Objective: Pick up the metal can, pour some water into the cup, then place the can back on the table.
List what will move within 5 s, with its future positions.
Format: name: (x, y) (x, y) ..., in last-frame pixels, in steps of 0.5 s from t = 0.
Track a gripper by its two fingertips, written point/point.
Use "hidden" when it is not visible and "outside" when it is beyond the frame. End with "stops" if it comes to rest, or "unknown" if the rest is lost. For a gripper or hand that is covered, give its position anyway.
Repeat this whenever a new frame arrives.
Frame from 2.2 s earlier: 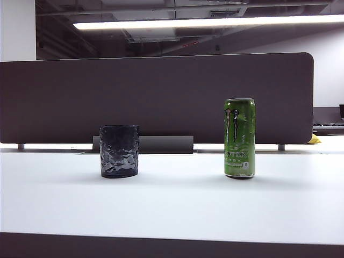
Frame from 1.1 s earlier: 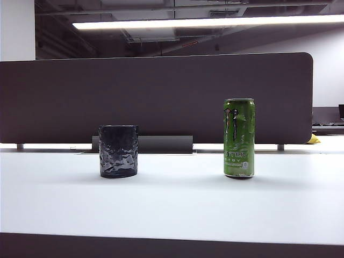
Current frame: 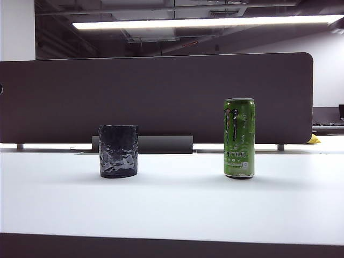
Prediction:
green Monster energy can: (240, 138) (240, 138) (240, 138) (240, 138) (240, 138) (239, 138) (237, 139) (237, 138) (229, 131) (204, 113) (183, 103)
robot's left gripper: (5, 91)/(5, 91) (5, 91)/(5, 91) (5, 91)/(5, 91) (5, 91)/(5, 91) (5, 91)/(5, 91) (5, 91)/(5, 91) (5, 91)/(5, 91) (5, 91)/(5, 91) (5, 91)/(5, 91) (5, 91)/(5, 91) outside
robot's right gripper: (294, 5)/(329, 24) (242, 95)/(273, 103) (224, 102)/(254, 109) (220, 108)/(250, 115) (210, 114)/(239, 121) (210, 115)/(239, 122) (214, 116)/(237, 122) (216, 117)/(234, 121) (209, 108)/(228, 112) (176, 95)/(194, 96) (158, 84)/(176, 83)

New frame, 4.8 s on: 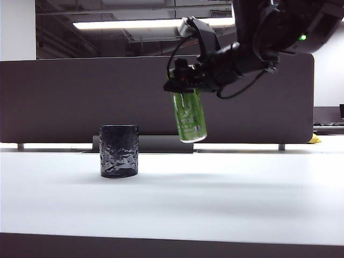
green Monster energy can: (188, 104) (174, 101) (163, 99) (156, 106) (153, 107) (153, 106) (145, 104) (147, 108) (151, 108) stops
robot's right gripper: (163, 88)/(180, 88) (144, 81)/(162, 78) (136, 88)/(153, 83) (130, 99)/(145, 91) (124, 104)/(138, 92) (126, 106)/(139, 92) (119, 107)/(131, 91) (122, 115)/(131, 96) (126, 115)/(135, 97) stops

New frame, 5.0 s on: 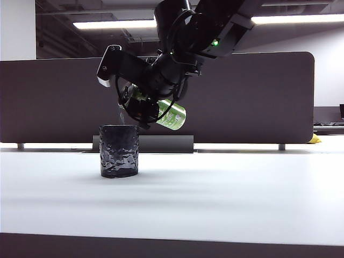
green Monster energy can: (152, 106) (153, 105) (154, 105) (155, 104) (156, 103) (156, 103) (156, 101) (155, 104) (166, 100) (177, 86) (190, 92)
robot's right gripper: (128, 116)/(134, 96) (129, 117)/(134, 96) (130, 117)/(134, 96) (131, 117)/(134, 96) (131, 117)/(134, 95) (132, 116)/(135, 95) (132, 114)/(135, 92) (130, 113)/(138, 94) (132, 101)/(148, 89) (153, 75)/(172, 72) (169, 74)/(188, 78)

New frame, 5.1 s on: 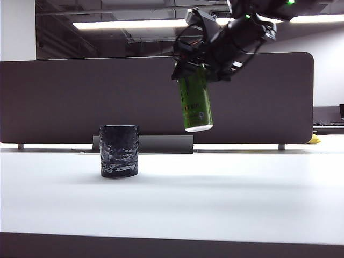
green Monster energy can: (193, 93) (210, 105) (229, 129) (231, 133) (229, 133) (228, 137) (227, 139) stops
robot's right gripper: (172, 77)/(191, 82) (187, 85)/(206, 91) (205, 104)/(225, 112) (205, 110)/(225, 113) (204, 110)/(224, 113) (205, 112)/(225, 116) (204, 116)/(224, 120) (204, 116)/(224, 120) (199, 114)/(228, 119) (198, 100)/(230, 107) (207, 32)/(238, 46)

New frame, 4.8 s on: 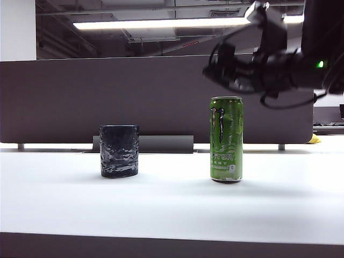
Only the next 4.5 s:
robot's right gripper: (201, 74)/(233, 84) outside outside outside outside outside outside outside stops

